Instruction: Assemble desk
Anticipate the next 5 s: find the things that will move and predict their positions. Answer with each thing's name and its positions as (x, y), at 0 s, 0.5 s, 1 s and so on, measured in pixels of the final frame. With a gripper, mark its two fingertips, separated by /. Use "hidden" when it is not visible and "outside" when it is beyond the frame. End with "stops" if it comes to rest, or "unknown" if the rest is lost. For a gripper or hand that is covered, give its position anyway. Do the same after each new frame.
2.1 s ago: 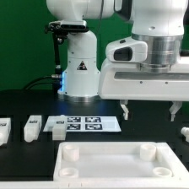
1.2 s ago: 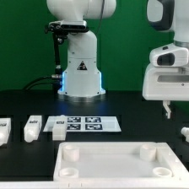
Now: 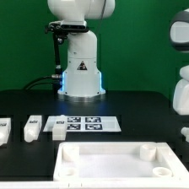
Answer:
white desk leg: (187, 135) hidden hidden (167, 131) (163, 130) (144, 127) (139, 127) stops
gripper: outside outside outside (167, 136)/(178, 135) (161, 133)/(172, 132) (136, 129)/(146, 129) (131, 126)/(151, 126) (128, 119)/(155, 120) (131, 130)/(158, 128) (127, 130)/(152, 131) (131, 129)/(147, 131)

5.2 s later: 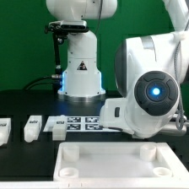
white desk leg: (138, 127) (143, 103) (148, 103) (160, 93) (172, 112) (173, 118) (168, 125) (160, 130) (160, 132) (164, 132) (166, 133)
gripper: (133, 130)/(145, 131) (136, 105)/(150, 105) (142, 104)/(156, 103) (153, 87)/(169, 85) (163, 96)/(181, 95) (162, 102)/(179, 101) (165, 105)/(182, 103) (153, 112)/(168, 112) (155, 114)/(171, 113) (160, 117)/(175, 116) (162, 118)/(178, 117)

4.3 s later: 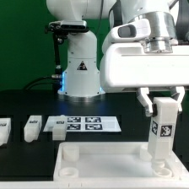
white desk leg: (163, 132) (165, 133) (167, 134) (167, 137) (164, 142) (163, 143) (162, 143) (162, 143) (163, 142) (160, 143) (162, 143)
gripper: (157, 115)/(172, 114) (162, 118)/(178, 117) (164, 115)/(180, 115) (161, 119)/(176, 118) (158, 126)/(174, 126) (155, 127)/(176, 127) (146, 128)/(184, 124) (148, 130)/(186, 126) (155, 129)/(173, 128) (151, 128)/(166, 130) (155, 127)/(161, 131)

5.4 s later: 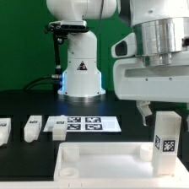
gripper: (156, 125)/(182, 129) (148, 128)/(187, 128) (156, 128)/(187, 125) (158, 127)/(174, 129) (163, 126)/(172, 129) (167, 125)/(178, 130) (157, 126)/outside (146, 128)/(187, 127) (155, 127)/(171, 128) (157, 125)/(167, 129) (162, 125)/(166, 129)

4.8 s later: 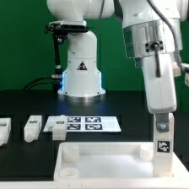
gripper: (163, 125)/(164, 129) (158, 125)/(184, 130) (148, 126)/(187, 128) (157, 128)/(177, 128) (157, 126)/(169, 130) (163, 126)/(165, 131) (164, 125)/(165, 134) (157, 98)/(162, 104) (157, 100)/(162, 107) (154, 101)/(162, 107) (130, 95)/(150, 97)

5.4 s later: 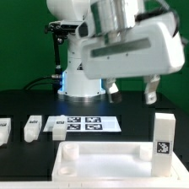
white desk leg: (60, 128) (60, 128) (60, 128) (60, 128) (60, 128) (60, 128) (60, 128) (61, 125) (68, 111) (71, 106) (71, 111)
gripper: (118, 103)/(145, 103) (97, 111)/(128, 111) (69, 119)/(100, 117) (58, 121)/(89, 119) (56, 124)/(85, 123) (49, 126)/(77, 125) (47, 127)/(73, 127) (53, 129)/(74, 130) (63, 118)/(74, 118) (64, 104)/(77, 104) (62, 96)/(77, 95)

